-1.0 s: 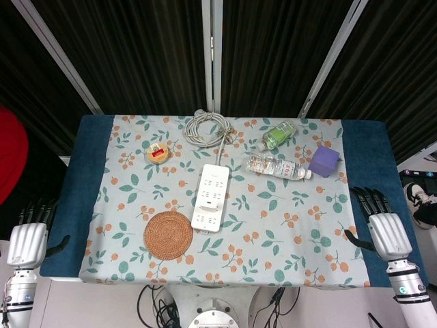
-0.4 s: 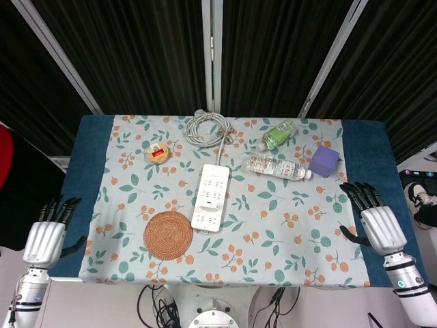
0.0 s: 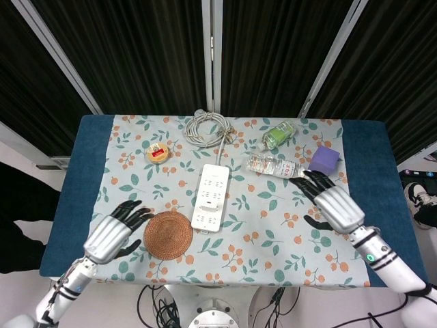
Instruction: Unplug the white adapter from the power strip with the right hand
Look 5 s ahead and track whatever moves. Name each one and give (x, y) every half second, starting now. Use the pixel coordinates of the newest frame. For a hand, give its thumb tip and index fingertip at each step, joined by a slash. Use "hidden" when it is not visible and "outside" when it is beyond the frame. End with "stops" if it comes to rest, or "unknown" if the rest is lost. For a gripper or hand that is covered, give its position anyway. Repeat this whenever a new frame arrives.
white adapter: (209, 206) (209, 206) (209, 206) (209, 206) (209, 206) (209, 206) (210, 204) (210, 203) (215, 198) (241, 192) (271, 198)
left robot hand: (140, 241)/(154, 215) (192, 248)/(209, 231) (196, 245)/(212, 228) (197, 244)/(213, 227) (197, 242)/(213, 226) (197, 241)/(213, 225) (199, 240)/(214, 223) (199, 239)/(214, 221) (198, 238)/(213, 220) (184, 231)/(197, 208) (133, 217)/(137, 182)
right robot hand: (305, 217)/(290, 180) (242, 213)/(213, 189) (226, 210)/(201, 193) (217, 209)/(197, 197) (214, 210)/(195, 200) (214, 210)/(196, 199) (217, 210)/(198, 198) (218, 209)/(200, 197) (221, 204)/(205, 191) (246, 200)/(233, 183) (277, 208)/(267, 186)

